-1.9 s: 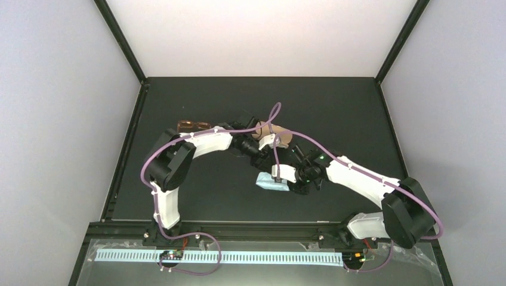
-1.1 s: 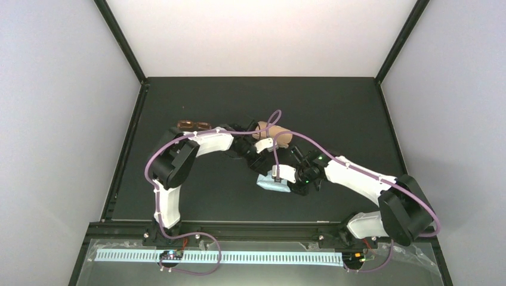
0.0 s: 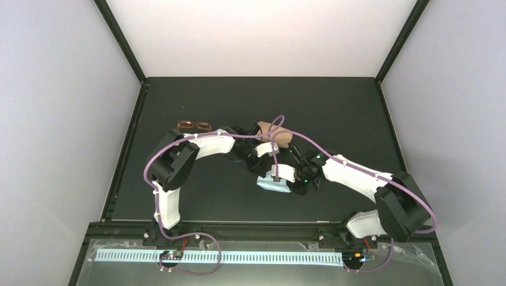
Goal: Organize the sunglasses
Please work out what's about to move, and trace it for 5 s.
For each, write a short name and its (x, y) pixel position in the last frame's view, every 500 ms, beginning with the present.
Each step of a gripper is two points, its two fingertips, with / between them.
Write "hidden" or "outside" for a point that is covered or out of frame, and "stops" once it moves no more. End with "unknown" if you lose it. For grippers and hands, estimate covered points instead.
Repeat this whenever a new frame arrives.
light blue cleaning cloth: (274, 182) (274, 182) (274, 182) (271, 179) (270, 173) (272, 178) (275, 181) stops
left gripper: (263, 177)/(266, 175) (263, 177)/(264, 176) (263, 177)/(264, 176) (261, 175)/(263, 174) (255, 171)/(260, 167) (255, 170)/(260, 167) (261, 176)/(266, 173) (270, 183)/(274, 180) stops
right gripper: (289, 189)/(290, 190) (289, 189)/(290, 190) (289, 187)/(289, 189) (286, 182)/(287, 183) (286, 176)/(286, 177) (287, 179)/(288, 181) (292, 187)/(293, 188) stops

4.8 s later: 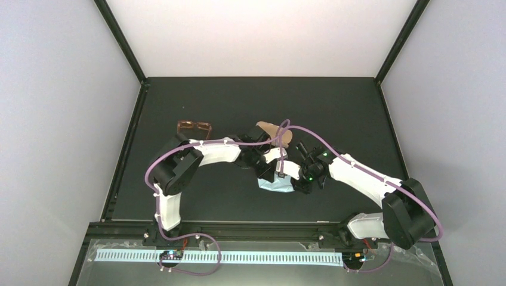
light blue cleaning cloth: (276, 182) (276, 183) (276, 182) (275, 178) (274, 176) (273, 175) (272, 177) (270, 178) (269, 178) (269, 174) (269, 173)
left gripper: (271, 183)/(274, 181) (271, 184)/(274, 182) (270, 182)/(273, 181) (268, 176)/(270, 175) (264, 172)/(267, 171) (261, 170)/(264, 169) (261, 168)/(263, 167) (260, 166)/(262, 165) (259, 164)/(260, 162) stops
right gripper: (293, 188)/(294, 190) (293, 188)/(294, 190) (293, 186)/(294, 187) (291, 180)/(292, 181) (288, 172)/(290, 174) (286, 168)/(288, 169) (283, 165)/(285, 167) (281, 163)/(282, 165) stops

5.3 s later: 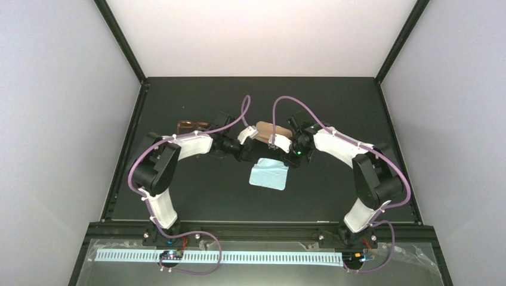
left gripper: (256, 164)/(258, 162) (255, 168)/(256, 167) (253, 172)/(255, 171) (253, 175)/(254, 174) (252, 177)/(254, 176) (252, 179)/(253, 177) (251, 180)/(253, 179) (251, 180)/(252, 179) (250, 181)/(252, 179) (249, 181)/(252, 178) (246, 172)/(252, 169)
right gripper: (283, 164)/(285, 165) (281, 171)/(283, 173) (281, 176)/(282, 178) (280, 179)/(282, 180) (280, 180)/(282, 181) (281, 179)/(283, 181) (282, 179)/(284, 180) (283, 177)/(285, 179) (282, 175)/(286, 178) (282, 173)/(286, 176) (281, 170)/(285, 173)

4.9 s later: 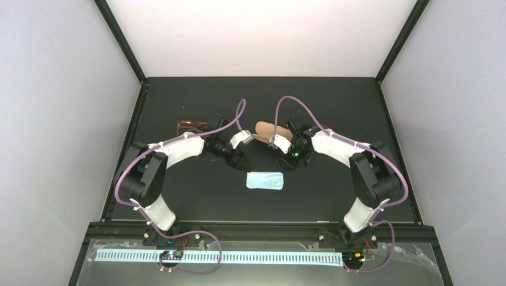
tan glasses case: (273, 135) (273, 135) (273, 135) (273, 135) (273, 135) (273, 135) (273, 135) (273, 135) (273, 135) (272, 139) (271, 146)
left gripper: (246, 172)/(251, 169) (247, 173)/(252, 170) (246, 173)/(252, 169) (245, 170)/(250, 167) (245, 170)/(250, 166) (246, 173)/(252, 170) (243, 168)/(249, 165) (240, 163)/(246, 160) stops
right gripper: (281, 169)/(285, 172) (280, 172)/(285, 175) (279, 173)/(284, 176) (279, 174)/(283, 177) (278, 173)/(282, 175) (279, 168)/(283, 171) (275, 146)/(280, 149) (268, 139)/(272, 143) (263, 143)/(268, 146) (265, 148)/(269, 150) (269, 155)/(273, 157)

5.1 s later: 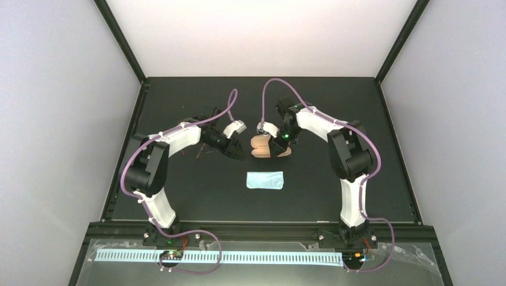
light blue cleaning cloth: (265, 180) (265, 180) (265, 180) (265, 180) (265, 180) (265, 180) (265, 180) (266, 177) (267, 170) (269, 160) (269, 154)
left gripper: (240, 161)/(245, 158) (240, 163)/(245, 160) (243, 166)/(249, 163) (245, 171)/(251, 168) (248, 175)/(252, 172) (249, 176)/(252, 174) (250, 175)/(251, 174) (250, 173)/(252, 171) (252, 166)/(254, 165) (254, 159)/(256, 157) (254, 152)/(257, 150)
right gripper: (270, 156)/(274, 158) (268, 152)/(272, 154) (277, 167)/(281, 170) (280, 173)/(284, 176) (279, 174)/(283, 176) (280, 174)/(282, 176) (280, 174)/(281, 175) (280, 170)/(282, 172) (281, 166)/(283, 167) (282, 155)/(284, 157) (283, 148)/(284, 150)

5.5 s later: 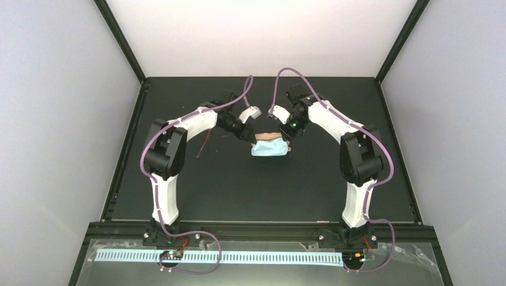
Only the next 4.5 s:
left gripper: (255, 145)/(257, 143) (255, 146)/(257, 144) (255, 147)/(257, 146) (255, 149)/(257, 148) (255, 150)/(257, 149) (255, 150)/(258, 148) (256, 150)/(259, 148) (257, 150)/(261, 148) (235, 143)/(240, 140) (213, 136)/(218, 133)

